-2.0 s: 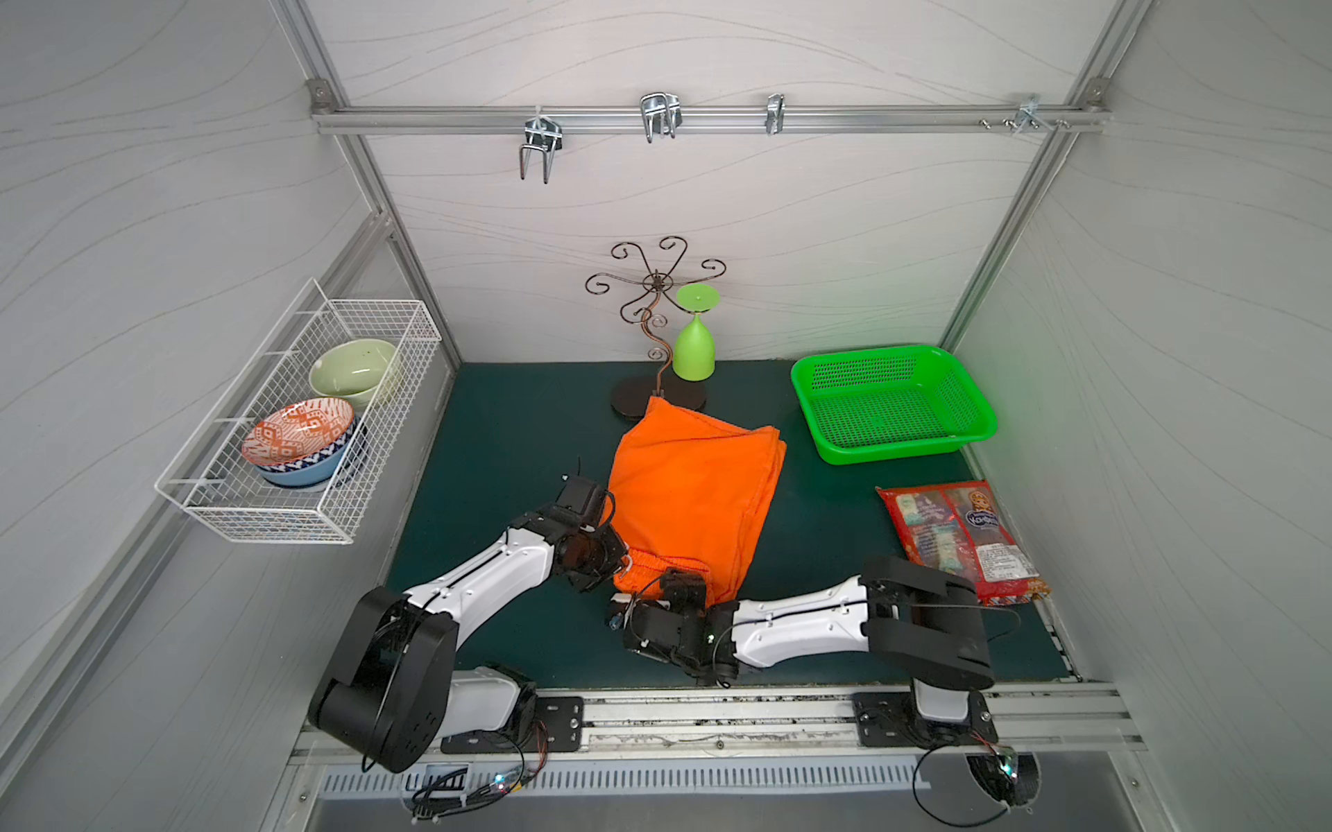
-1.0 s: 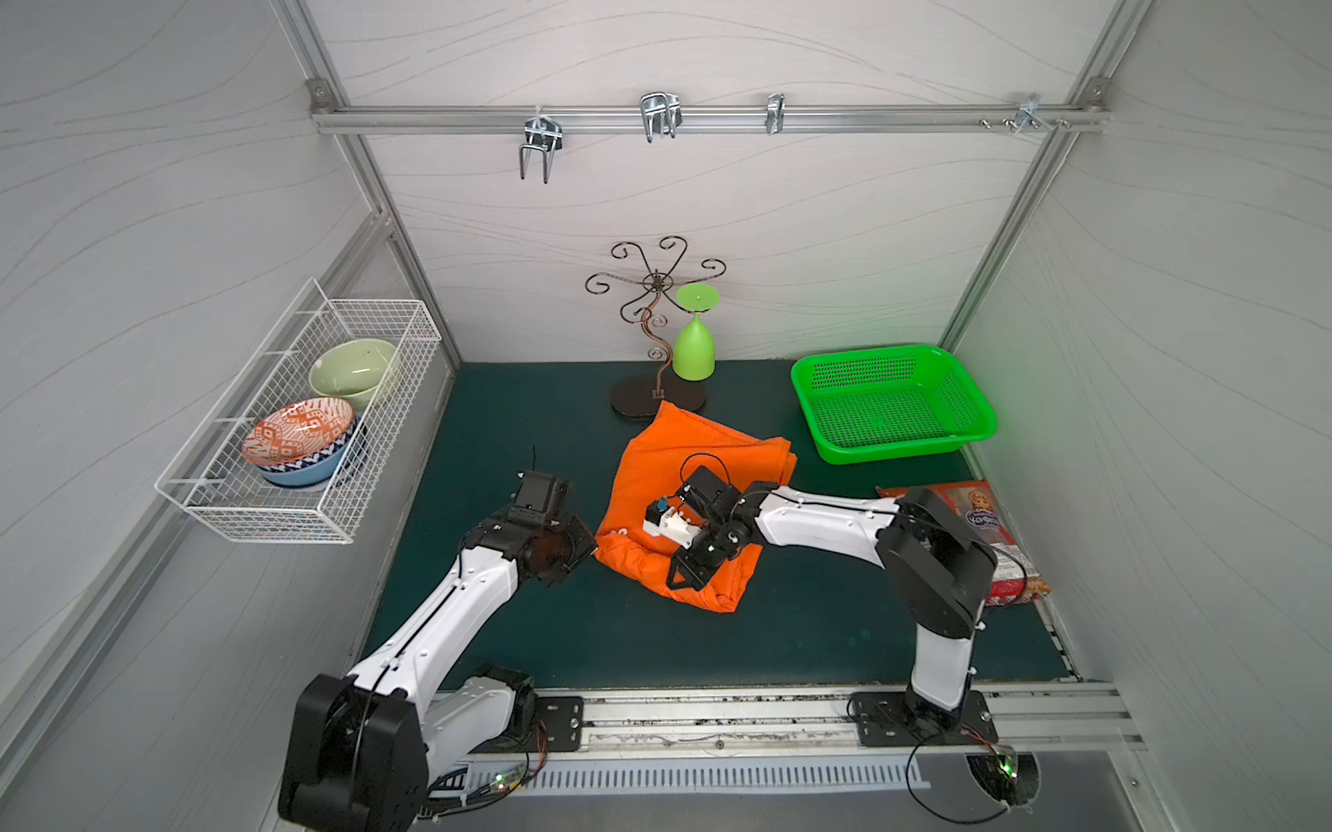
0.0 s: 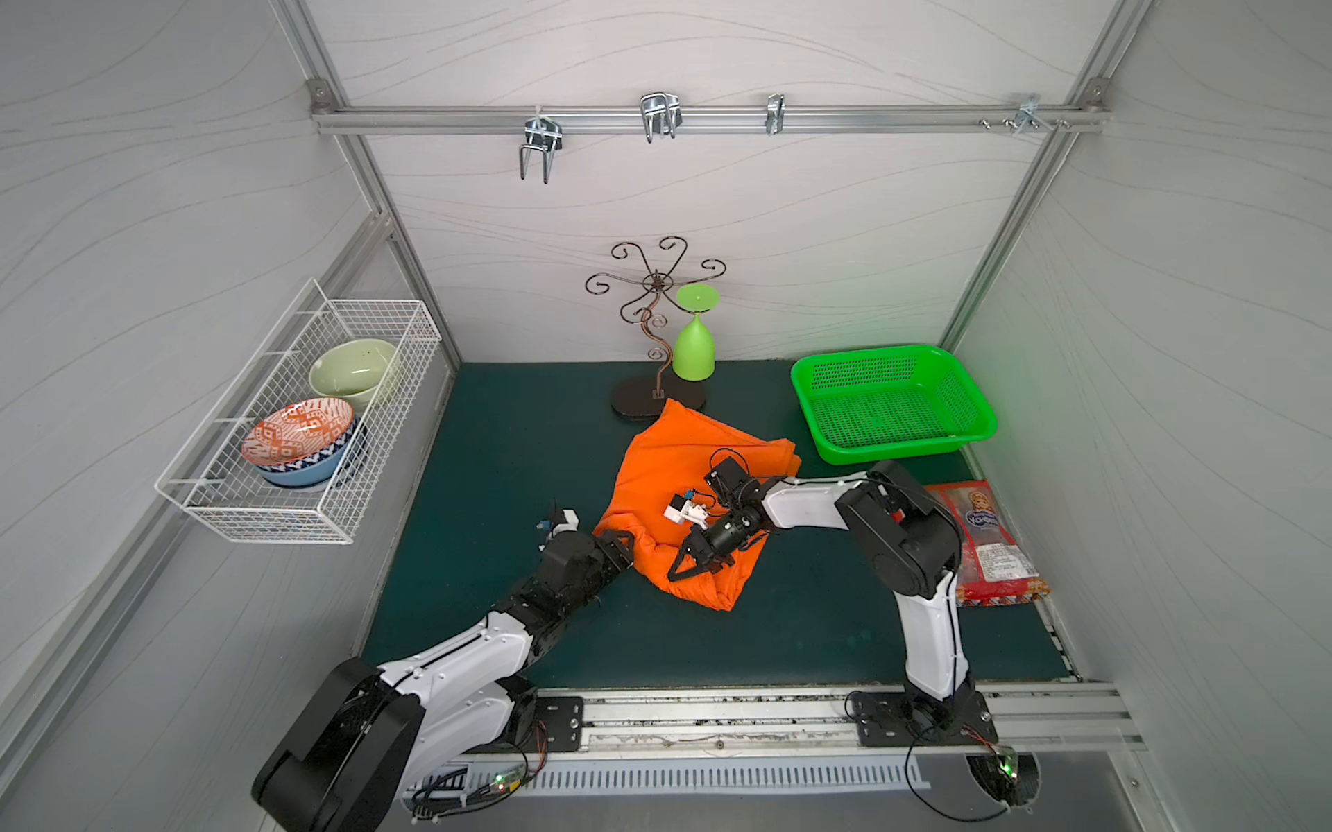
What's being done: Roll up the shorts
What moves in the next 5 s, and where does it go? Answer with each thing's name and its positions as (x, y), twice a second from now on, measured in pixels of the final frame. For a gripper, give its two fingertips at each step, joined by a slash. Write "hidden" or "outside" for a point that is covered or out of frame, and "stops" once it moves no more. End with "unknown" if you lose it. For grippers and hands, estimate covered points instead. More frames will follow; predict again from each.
robot's left gripper: (609, 555)/(632, 536) (617, 543)/(628, 535) (618, 539)/(619, 538) (617, 541)/(618, 540) (619, 538)/(620, 537) (620, 544)/(621, 543) (619, 546)/(620, 545) (616, 544)/(617, 543) (583, 548)/(604, 535) (575, 542)/(600, 525) (594, 560)/(622, 540)
robot's right gripper: (671, 577)/(672, 577) (671, 576)/(673, 576) (689, 581)/(697, 582) (704, 585)/(705, 585) (718, 577)/(735, 572) (695, 596)/(718, 558) (680, 612)/(691, 567) (678, 583)/(679, 578) (671, 591)/(673, 587) (675, 574)/(677, 573) (677, 572)/(679, 572)

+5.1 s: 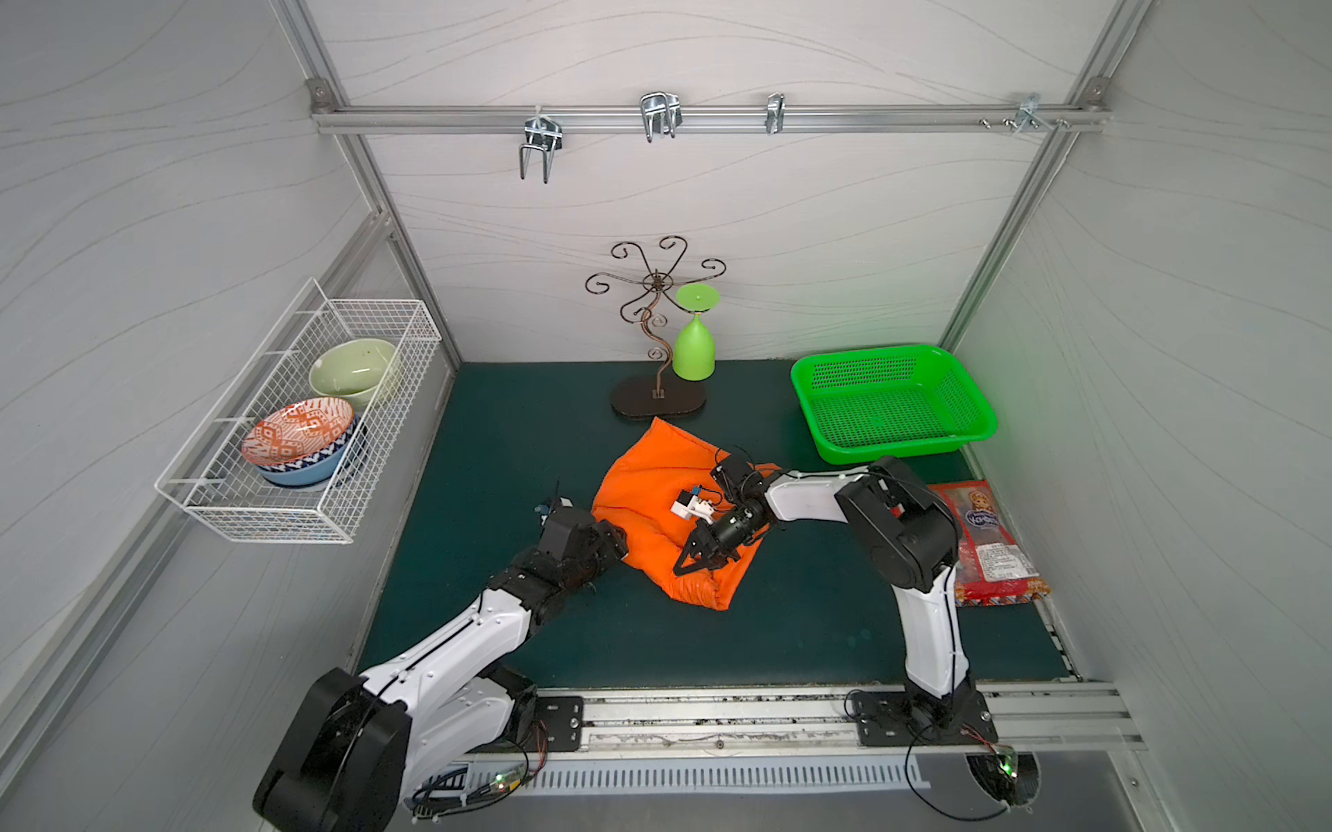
robot's left gripper: (598, 553)/(625, 533) (604, 547)/(630, 528) (619, 531)/(620, 529) (618, 535)/(620, 533) (612, 542)/(615, 541) (615, 547)/(617, 545) (610, 547)/(612, 545) (583, 551)/(608, 533) (564, 543)/(594, 523) (578, 554)/(611, 534) (597, 553)/(628, 533)
robot's right gripper: (677, 572)/(679, 572) (677, 572)/(679, 573) (682, 573)/(690, 573) (702, 589)/(714, 583) (706, 592)/(728, 564) (677, 616)/(690, 571) (677, 582)/(678, 577) (676, 599)/(678, 594) (678, 591)/(681, 590) stops

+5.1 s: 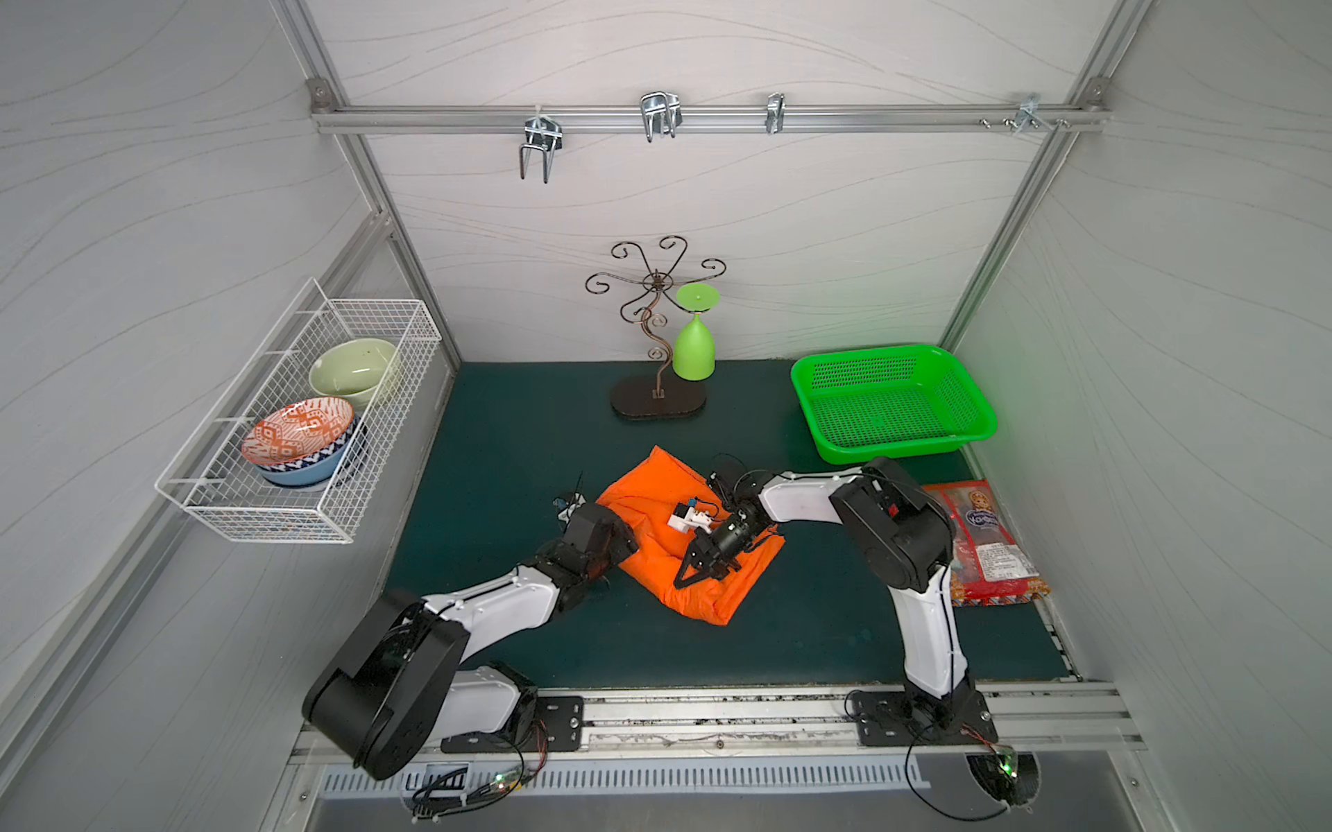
robot's left gripper: (601, 548)/(630, 529) (617, 535)/(619, 533) (618, 536)/(620, 534) (610, 542)/(612, 541) (610, 545)/(612, 544) (612, 546)/(614, 545) (588, 541)/(617, 523) (573, 546)/(604, 527) (590, 543)/(621, 524) (615, 534)/(634, 523) (633, 521)/(635, 519)
robot's right gripper: (677, 588)/(680, 589) (686, 585)/(695, 585) (699, 591)/(712, 585) (737, 589)/(759, 570) (680, 615)/(695, 575) (671, 612)/(682, 577) (675, 594)/(678, 588) (670, 592)/(673, 590) (677, 587)/(679, 588) (680, 583)/(682, 584) (706, 583)/(717, 581)

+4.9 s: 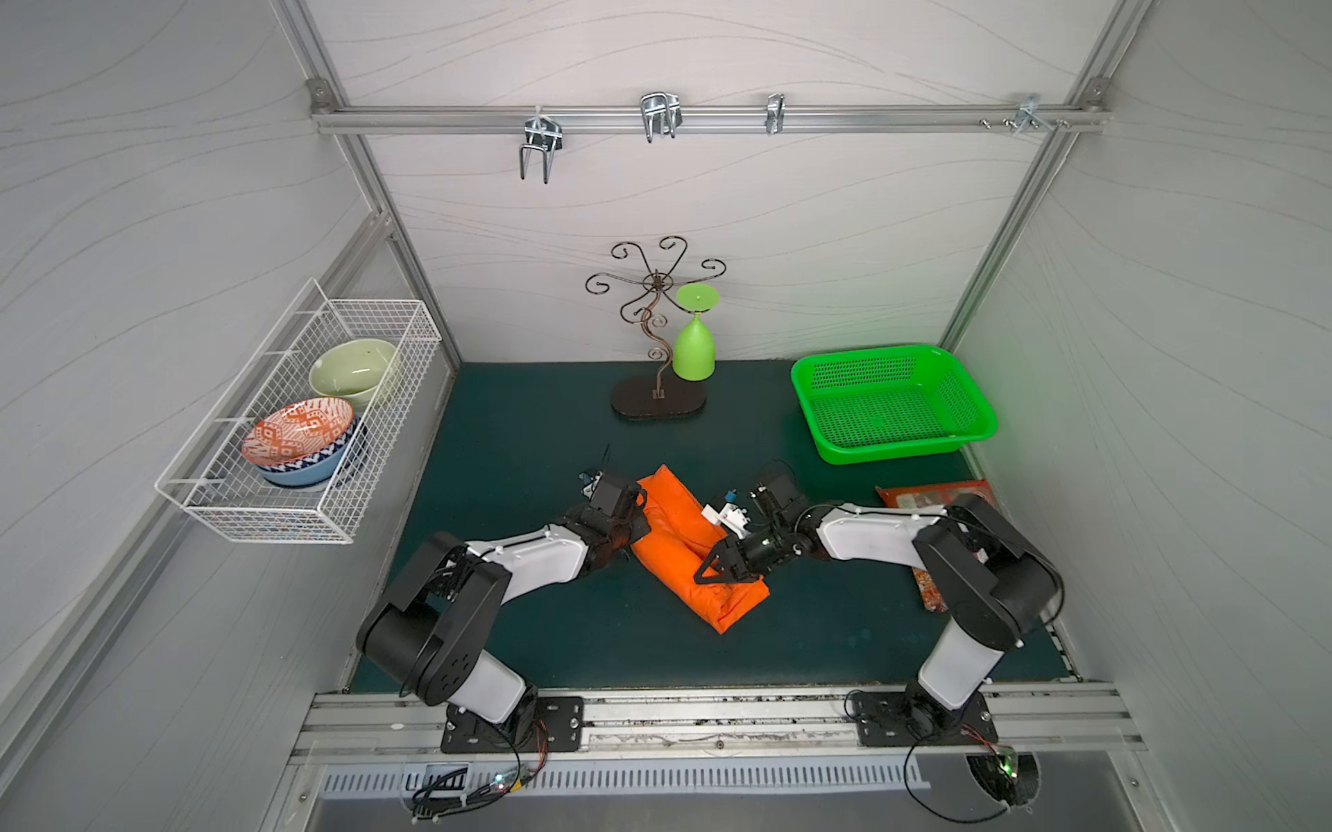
robot's left gripper: (631, 522)/(635, 519) (634, 523)/(637, 522) (631, 527)/(634, 526) (631, 530)/(634, 529) (627, 528)/(641, 524) (614, 513)/(649, 500) (639, 548)/(671, 534) (668, 535)/(669, 534) (663, 536)/(664, 535) (659, 541)/(661, 540) (645, 542)/(663, 531)
robot's right gripper: (696, 580)/(706, 579) (723, 620)/(738, 612) (732, 568)/(755, 549) (683, 593)/(705, 561) (688, 581)/(693, 577) (702, 578)/(706, 578) (695, 579)/(701, 579) (704, 572)/(720, 569) (698, 593)/(725, 566) (682, 598)/(709, 563) (685, 576)/(692, 570)

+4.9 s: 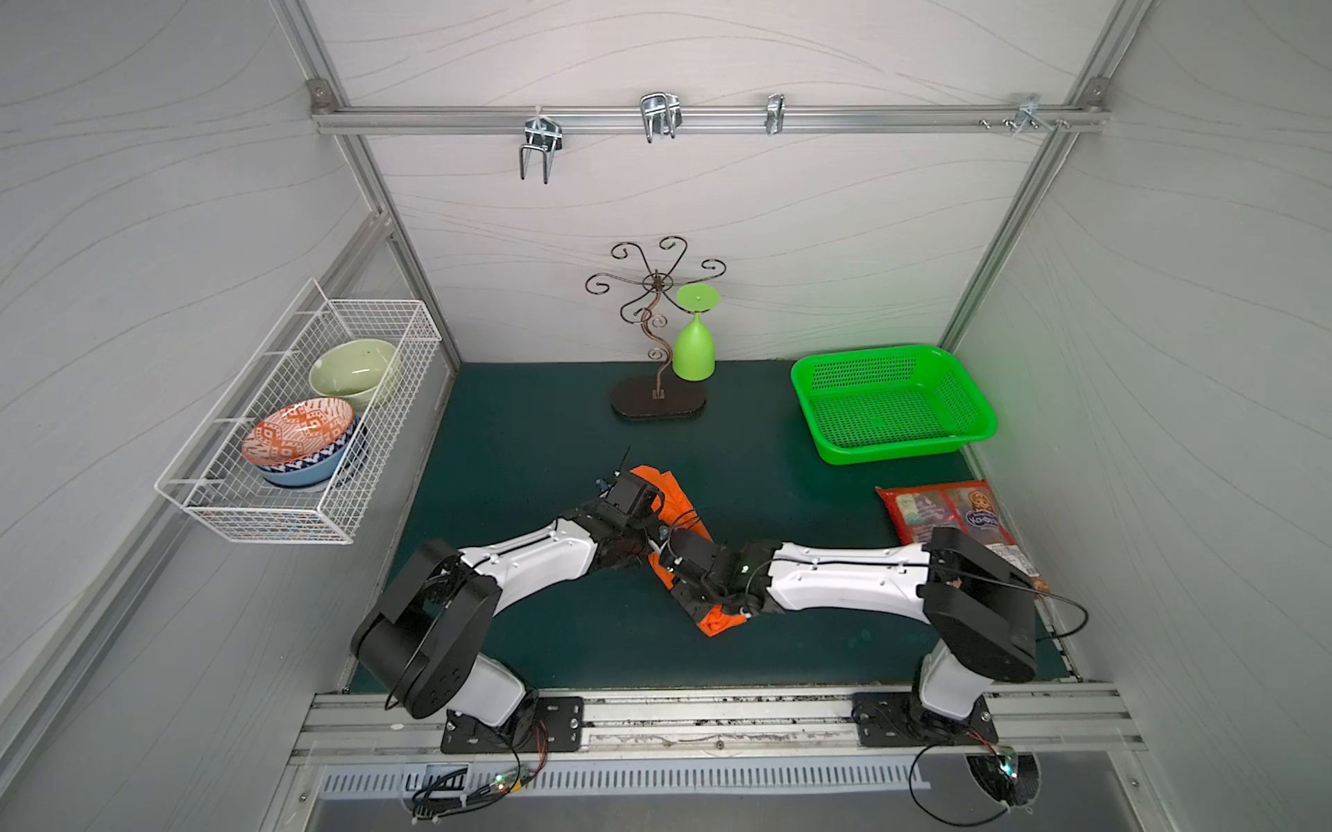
orange shorts: (693, 549) (689, 543) (687, 541) (688, 542) (689, 543) (686, 543) (698, 532) (738, 478) (831, 379) (876, 352) (879, 376)
robot's left gripper: (654, 540)/(658, 537) (640, 525)/(669, 508) (660, 543)/(680, 531) (668, 535)/(676, 531) (669, 536)/(676, 533) (668, 538)/(675, 535) (639, 541)/(667, 531) (581, 531)/(611, 514) (588, 555)/(615, 538) (590, 573)/(614, 555) (592, 580)/(616, 562)
robot's right gripper: (682, 581)/(690, 573) (692, 572)/(698, 570) (687, 570)/(693, 570) (704, 549)/(726, 551) (693, 526)/(713, 536) (683, 532)/(692, 538) (689, 534)/(691, 536) (737, 473)/(738, 475) (848, 374)/(849, 376) (879, 348)/(879, 351) (880, 386)/(879, 389)

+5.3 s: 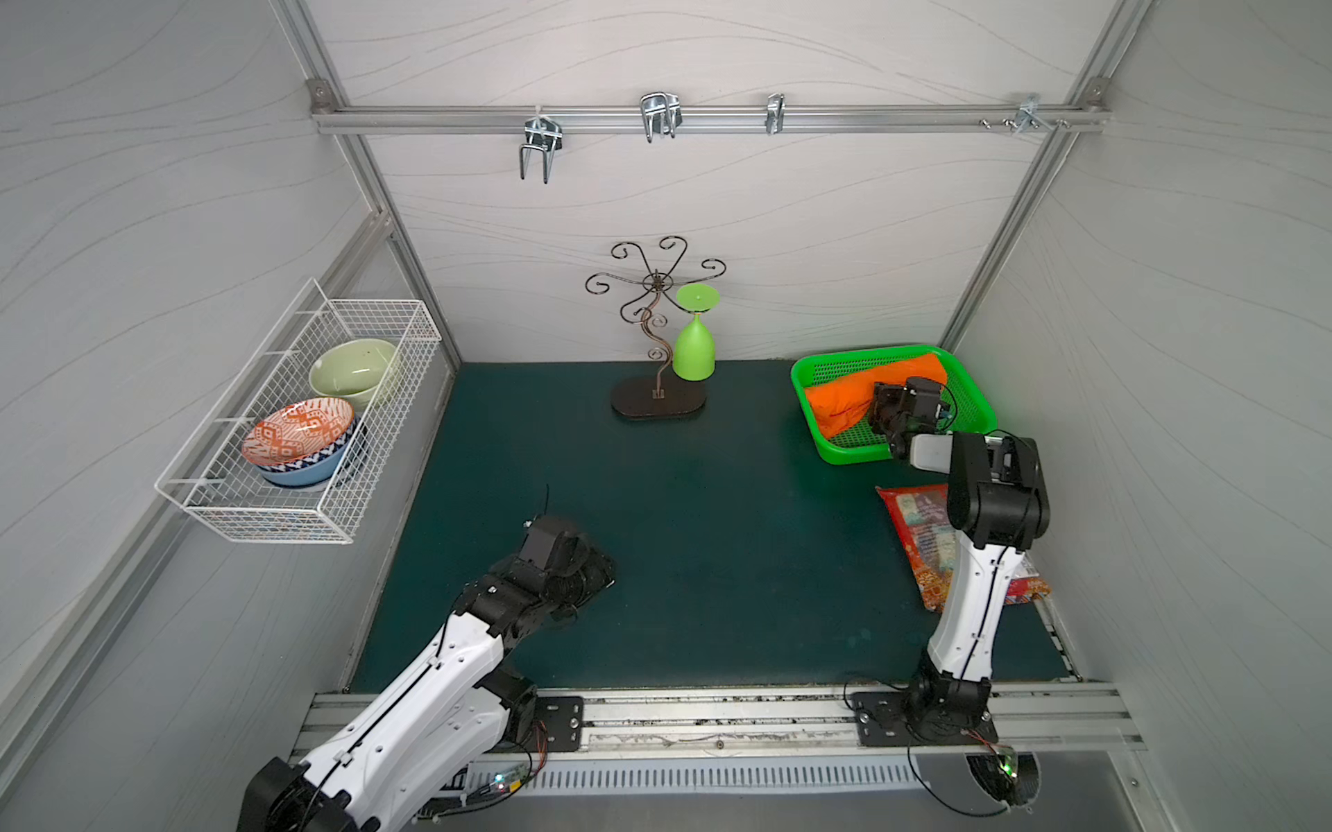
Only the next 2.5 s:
robot's left gripper: (593, 581)/(616, 563) (590, 582)/(614, 563) (563, 518)/(610, 491) (484, 499)/(534, 479) (490, 494)/(533, 480) (501, 487)/(550, 476)
robot's right gripper: (877, 384)/(874, 399) (878, 373)/(874, 399) (845, 386)/(871, 420) (858, 461)/(908, 471) (860, 462)/(909, 468) (842, 465)/(889, 466)

